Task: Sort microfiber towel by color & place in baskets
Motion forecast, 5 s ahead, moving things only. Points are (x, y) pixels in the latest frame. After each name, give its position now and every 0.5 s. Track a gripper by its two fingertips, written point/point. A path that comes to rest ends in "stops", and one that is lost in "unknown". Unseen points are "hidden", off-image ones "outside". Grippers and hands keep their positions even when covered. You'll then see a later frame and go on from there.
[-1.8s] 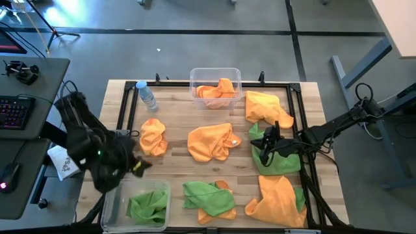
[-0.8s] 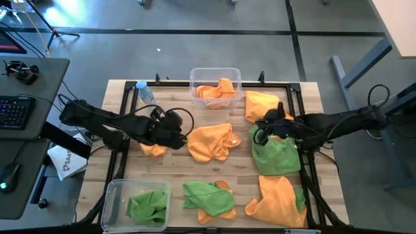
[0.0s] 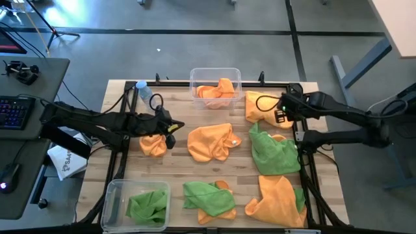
orange towel: (266, 108) (266, 108) (266, 108) (266, 108) (265, 106) (263, 104) (262, 99) (260, 93) (256, 85) (247, 69) (234, 59)
robot's right gripper: (290, 115)/(291, 115) (289, 116)/(295, 115) (290, 121)/(296, 121) (290, 120)/(294, 120) (294, 122)/(295, 122) (288, 108)/(288, 108) (294, 70)/(294, 70) (275, 60)/(275, 60) (273, 57)/(273, 57) (261, 45)/(261, 45) (243, 7)/(243, 7)

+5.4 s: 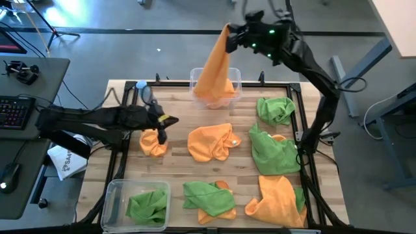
orange towel: (215, 70) (215, 87) stops
robot's left gripper: (178, 120)/(178, 120) (167, 117)/(167, 117) (165, 118)/(165, 118) (165, 118)/(165, 118) (164, 119)/(164, 119) (164, 120)/(164, 120) (165, 120)/(165, 120) (171, 126)/(171, 126) (194, 140)/(194, 140) (208, 167)/(208, 167) (209, 181)/(209, 185)
robot's right gripper: (228, 27)/(228, 27) (215, 65)/(215, 65) (209, 86)/(209, 86) (213, 90)/(213, 90) (211, 95)/(213, 95) (211, 84)/(217, 83) (227, 84)/(230, 82) (250, 100)/(250, 100) (257, 125)/(257, 125) (258, 126)/(258, 126) (258, 128)/(258, 128)

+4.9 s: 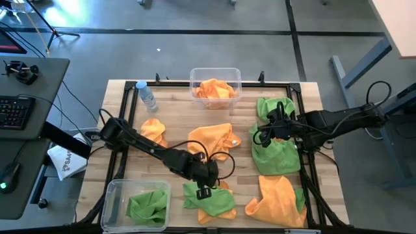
green towel: (207, 198) (207, 198) (207, 200) (205, 195) (201, 177) (194, 163) (170, 162) (144, 153) (148, 155) (150, 146) (144, 149)
robot's left gripper: (210, 178)/(210, 180) (209, 186)/(209, 192) (209, 197)/(209, 202) (208, 197)/(208, 197) (208, 175)/(208, 175) (190, 149)/(190, 149) (153, 140)/(153, 140) (133, 139)/(133, 139) (132, 138)/(132, 138) (136, 124)/(136, 124) (112, 120)/(112, 120)

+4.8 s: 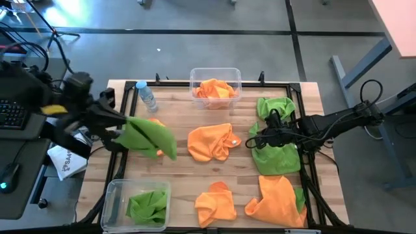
green towel: (148, 136) (138, 167) (133, 195) (147, 202) stops
robot's left gripper: (127, 120)/(127, 120) (104, 142)/(104, 142) (107, 185)/(107, 185) (133, 195)/(133, 195) (135, 198)/(135, 198) (147, 194)/(147, 194) (141, 203)/(141, 203) (142, 204)/(142, 204) (136, 202)/(140, 204) (130, 187)/(135, 189) (151, 155)/(154, 158)
robot's right gripper: (257, 133)/(257, 133) (252, 134)/(252, 134) (251, 137)/(251, 137) (251, 139)/(251, 139) (251, 144)/(251, 144) (252, 144)/(252, 144) (252, 143)/(252, 143) (252, 140)/(252, 140) (251, 139)/(251, 139) (251, 137)/(251, 137) (245, 145)/(245, 145)

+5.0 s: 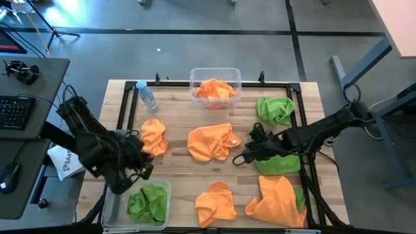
orange towel with white tag: (212, 142) (212, 142) (211, 142) (211, 141) (208, 134) (206, 126) (205, 89) (208, 83) (213, 88) stops
robot's left gripper: (151, 155)/(154, 158) (180, 142)/(183, 145) (194, 140)/(195, 143) (181, 135)/(182, 137) (174, 132)/(174, 133) (171, 130)/(172, 131) (165, 123)/(165, 125) (155, 118)/(155, 119) stops
robot's right gripper: (245, 145)/(245, 145) (243, 144)/(243, 144) (227, 143)/(227, 139) (218, 144)/(218, 139) (219, 142)/(219, 141) (212, 128)/(212, 128) (217, 81)/(217, 81) (217, 72)/(217, 72) (213, 78)/(213, 78) (211, 88)/(212, 88) (211, 88)/(215, 87)

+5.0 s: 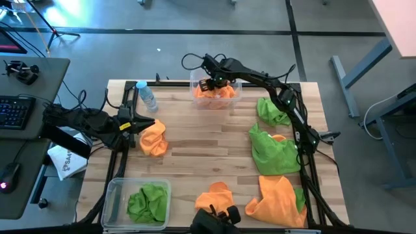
green towel: (274, 153) (274, 153) (274, 153) (274, 153) (274, 153) (274, 153) (274, 153) (271, 152) (261, 137) (236, 125) (213, 133)
robot's right gripper: (211, 88)/(215, 87) (212, 81)/(217, 78) (224, 93)/(224, 92) (227, 111)/(227, 111) (241, 139)/(241, 139) (257, 141)/(257, 141) (266, 149)/(270, 146) (265, 151)/(267, 150) (257, 131)/(257, 131) (249, 107)/(249, 107) (214, 120)/(214, 120)

